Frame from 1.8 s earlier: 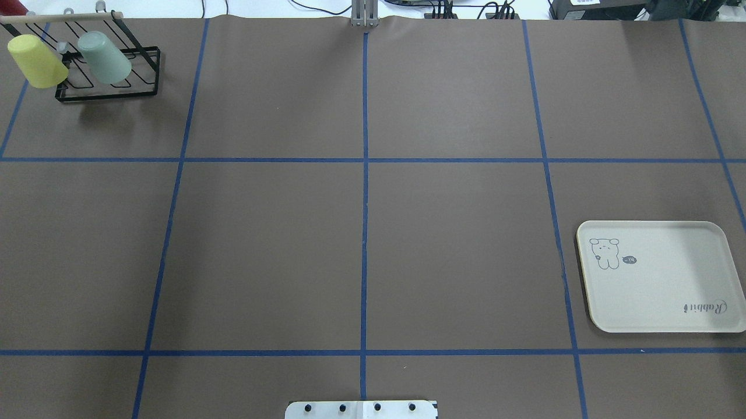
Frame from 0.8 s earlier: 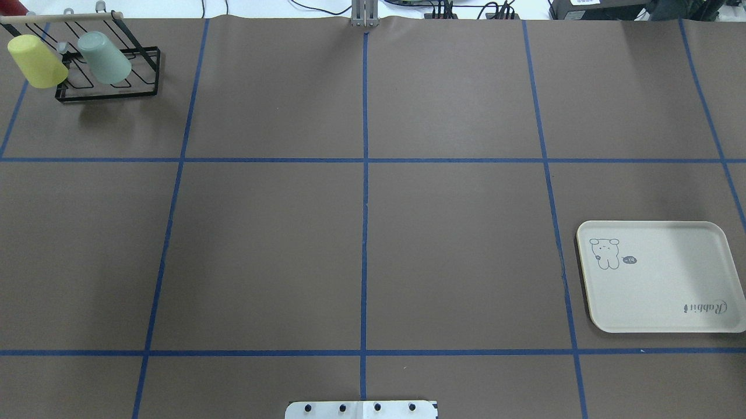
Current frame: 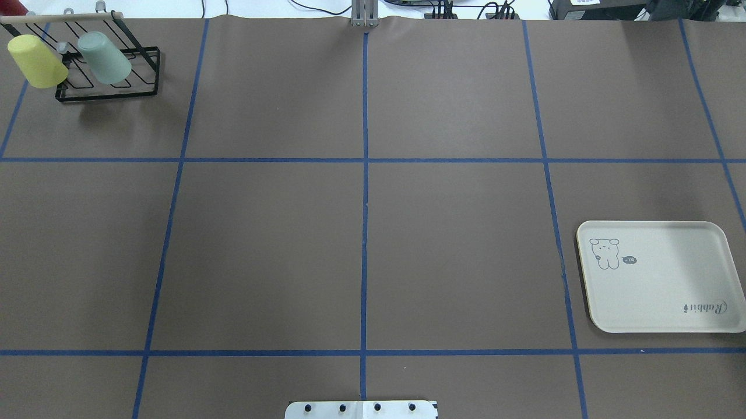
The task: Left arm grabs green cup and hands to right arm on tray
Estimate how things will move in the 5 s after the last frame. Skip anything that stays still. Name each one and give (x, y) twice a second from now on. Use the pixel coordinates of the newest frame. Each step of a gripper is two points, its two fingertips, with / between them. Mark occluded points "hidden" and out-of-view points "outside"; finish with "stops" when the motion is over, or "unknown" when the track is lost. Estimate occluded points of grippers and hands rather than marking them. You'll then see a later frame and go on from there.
robot's left gripper: outside outside/(34, 15) (42, 21)/(89, 24) (60, 29)/(105, 35) (69, 39)/(114, 45) (69, 41)/(113, 48) (68, 44)/(112, 51) (71, 47)/(112, 53) stops

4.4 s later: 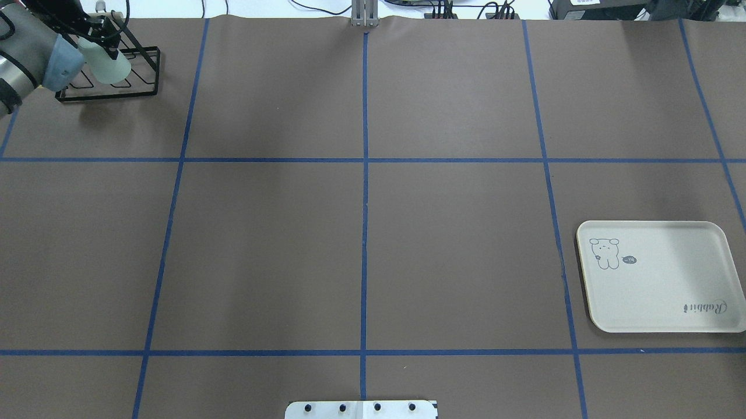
pale green cup: (104, 57) (104, 57) (104, 53) (104, 48) (99, 41) (79, 29) (72, 18) (85, 30) (124, 56) (169, 76) (234, 107)
robot's left gripper: (70, 52)/(109, 58) (71, 52)/(110, 58) (76, 53)/(108, 58) (77, 46)/(107, 51) (66, 34)/(97, 37) (42, 20)/(74, 21) (25, 11)/(60, 11) (47, 29)/(82, 23) (97, 62)/(126, 48) (156, 93)/(182, 71) (207, 121)/(230, 92)
robot's right gripper: outside outside outside outside outside outside outside outside (745, 117)/outside (682, 99)/(709, 120) (620, 84)/(641, 108)

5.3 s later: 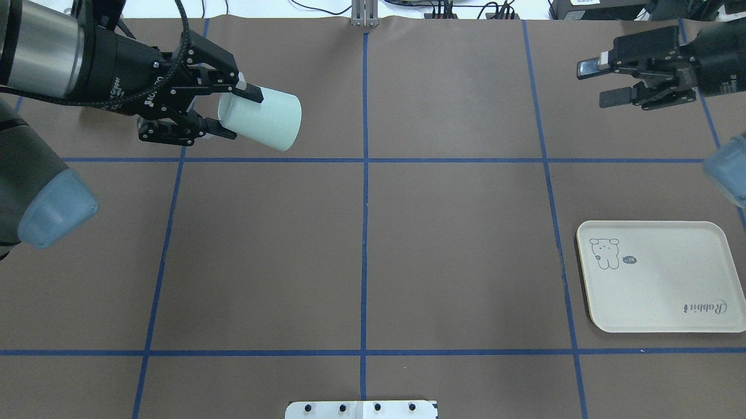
pale green cup: (261, 116) (308, 146) (328, 150) (345, 152) (359, 161) (370, 179) (376, 192) (378, 194) (378, 191) (380, 191) (382, 182)
robot's left gripper: (235, 134)/(258, 101) (280, 164)/(307, 127) (307, 164)/(334, 117) (316, 167)/(343, 116) (326, 181)/(355, 131) (338, 199)/(368, 150) (344, 213)/(375, 166) (345, 216)/(376, 170) (345, 216)/(376, 170) (346, 216)/(378, 168) (335, 218)/(380, 149)
robot's right gripper: (577, 74)/(598, 100) (539, 56)/(550, 94) (514, 73)/(496, 121) (488, 116)/(450, 166) (458, 138)/(418, 190) (443, 129)/(400, 183) (434, 123)/(391, 179) (422, 127)/(389, 171) (407, 139)/(389, 165) (402, 148)/(388, 168) (396, 157)/(395, 159)

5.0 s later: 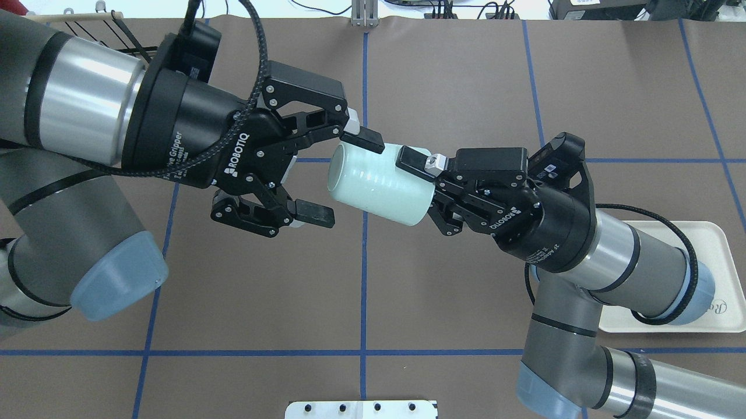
pale green cup: (382, 182) (391, 164) (408, 142) (446, 126) (504, 113) (568, 113) (650, 131) (704, 152) (739, 188) (724, 209) (692, 228)
robot's left gripper: (335, 217)/(380, 149) (330, 206)/(373, 138) (298, 182)/(336, 124) (240, 132)/(276, 86) (150, 86)/(188, 56) (24, 82)/(70, 80) outside outside outside outside outside
robot's right gripper: (396, 157)/(395, 159) (404, 143)/(403, 145) (410, 114)/(410, 116) (435, 114)/(436, 115) (490, 98)/(492, 99) (563, 99)/(565, 100) (633, 122)/(635, 122) (692, 145)/(693, 145) (725, 187)/(727, 187) (717, 208)/(719, 208) (674, 224)/(676, 223)

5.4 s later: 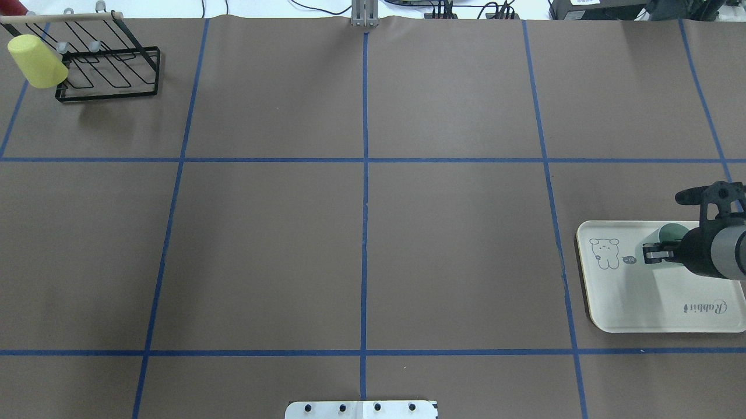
pale green cup: (663, 246) (660, 255) (655, 262) stops
robot's right gripper: (645, 247)/(647, 247) (636, 263)/(639, 262) (620, 264)/(653, 258) (634, 248)/(680, 242) (684, 216)/(730, 206) outside outside outside outside stops

